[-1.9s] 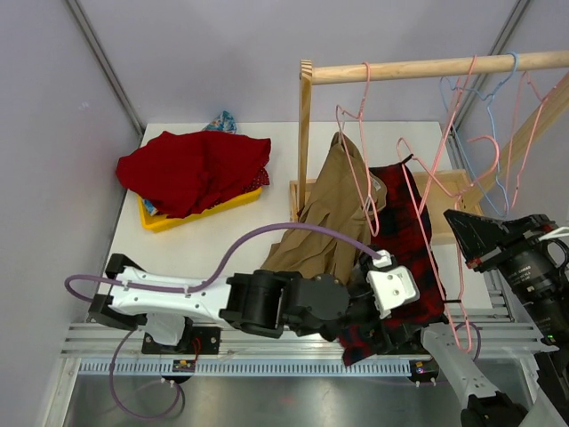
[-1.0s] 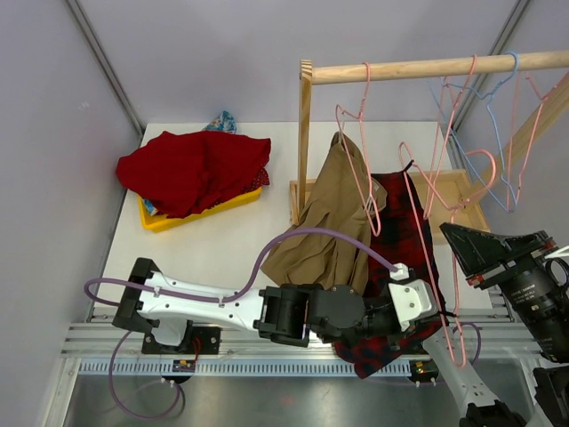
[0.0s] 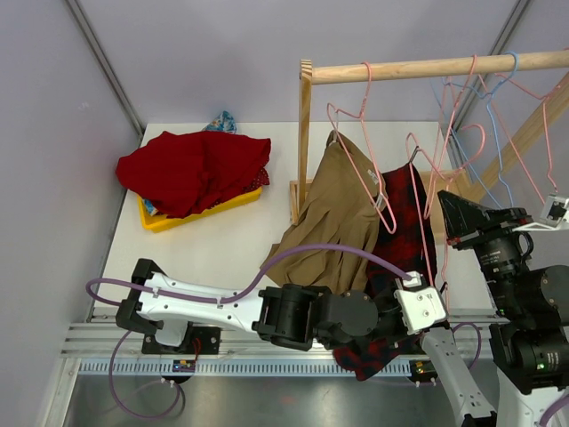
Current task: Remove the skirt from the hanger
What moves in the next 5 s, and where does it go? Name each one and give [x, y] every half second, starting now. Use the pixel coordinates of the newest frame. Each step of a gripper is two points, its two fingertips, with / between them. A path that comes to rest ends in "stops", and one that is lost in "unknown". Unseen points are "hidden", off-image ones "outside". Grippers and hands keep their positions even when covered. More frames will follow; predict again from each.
red and black plaid skirt: [396, 277] [384, 287] [394, 285] [399, 276] [378, 283] [254, 317] [245, 239] [194, 173] stops
tan pleated skirt: [331, 228] [329, 228] [332, 228] [333, 229] [332, 228] [334, 228] [343, 226] [338, 229] stops
pink wire hanger: [436, 219] [416, 208] [433, 199] [441, 191] [463, 298] [450, 388] [445, 345] [452, 314] [477, 293] [460, 183] [434, 128]
robot's left gripper: [434, 311]/[434, 312] [427, 299]/[427, 300] [445, 303]/[445, 304] [424, 315]/[424, 315] [390, 257]/[390, 257] [263, 189]/[263, 189] [194, 117]/[194, 117] [128, 51]/[128, 51] [160, 86]/[161, 86] [146, 169]/[174, 155] [155, 193]/[186, 181]
robot's right gripper: [444, 190]/[444, 190] [417, 185]/[417, 185] [433, 175]/[433, 175] [448, 156]/[448, 156] [463, 262]/[463, 262] outside [477, 351]/[477, 351] [462, 304]/[462, 304] [486, 286]/[486, 286] [475, 157]/[475, 157] [434, 99]/[434, 99]

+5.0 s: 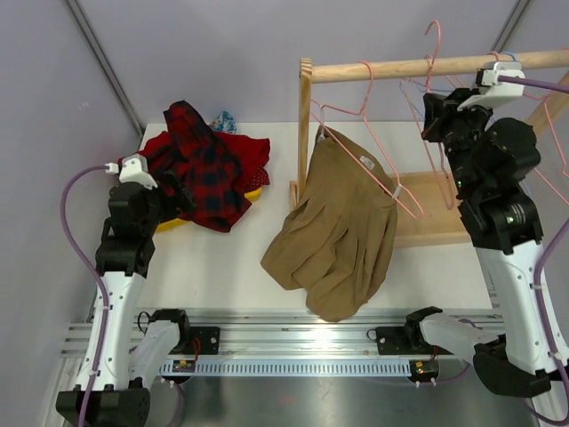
tan pleated skirt: [336, 230] [336, 230] [336, 230] [335, 230] [334, 225] [350, 206] [372, 224] [374, 231] [368, 229] stops
pink wire hanger: [432, 125] [440, 147] [425, 132] [421, 132] [427, 132] [429, 131] [426, 130] [430, 132] [426, 132] [423, 132] [420, 130]
pink wire hanger: [366, 144] [366, 144] [366, 144] [364, 144] [360, 142] [384, 134] [401, 156] [404, 169] [398, 165] [395, 166] [393, 168]
robot's left gripper: [161, 201]/[191, 190] [163, 207]/[194, 196] [162, 206]/[193, 196] [162, 206]/[193, 195] [169, 198]/[201, 191] [276, 135]/[309, 160] [383, 224]/[408, 260] [401, 228]/[426, 266] [415, 239]/[428, 264] [417, 241]/[431, 270] [414, 250]/[424, 275]
robot's right gripper: [431, 96]/[431, 96] [427, 125]/[457, 129] [387, 118]/[424, 106] [350, 148]/[365, 138] [360, 138]/[360, 138] [389, 129]/[389, 129] [413, 160]/[413, 160] [414, 168]/[414, 168] [407, 163]/[407, 163] [402, 165]/[402, 165] [387, 170]/[387, 170]

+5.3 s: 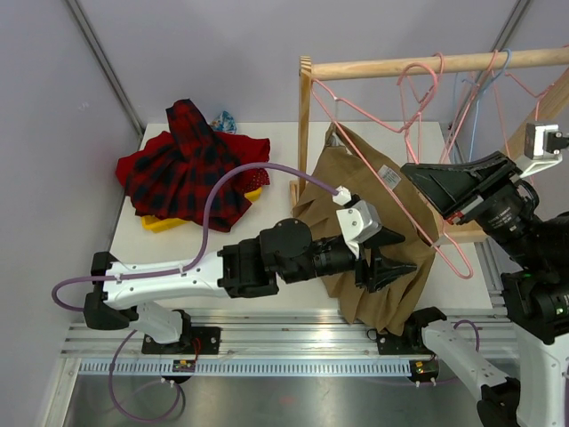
tan pleated skirt: [367, 228] [374, 227] [369, 233] [374, 237] [395, 231] [366, 228] [275, 207] [198, 174] [184, 175] [187, 189] [186, 189]
pink wire hanger: [421, 129] [419, 126] [420, 124] [416, 117] [418, 114] [417, 110] [408, 111] [416, 116] [409, 113] [388, 106] [398, 109]
pink wire hanger: [398, 164] [403, 161] [405, 154] [418, 141] [440, 131] [452, 182] [456, 236] [436, 238] [404, 191] [375, 126] [380, 127]
robot's left gripper: [405, 240]/[417, 267] [431, 251]/[432, 252] [395, 254]/[396, 255] [457, 288]/[457, 289] [468, 298]/[469, 299] [351, 260]/[351, 261] [234, 133]/[235, 133] [158, 70]/[159, 70] [161, 97]/[165, 96] [145, 128]/[177, 116] [135, 142]/[170, 131]
robot's right gripper: [404, 163]/[404, 163] [415, 161]/[415, 161] [424, 145]/[424, 145] [429, 140]/[429, 140] [461, 135]/[461, 135] [461, 148]/[461, 148] [461, 252]/[461, 252] [428, 225]/[428, 225] [405, 184]/[405, 184] [377, 112]/[377, 112] [374, 117]/[378, 118]

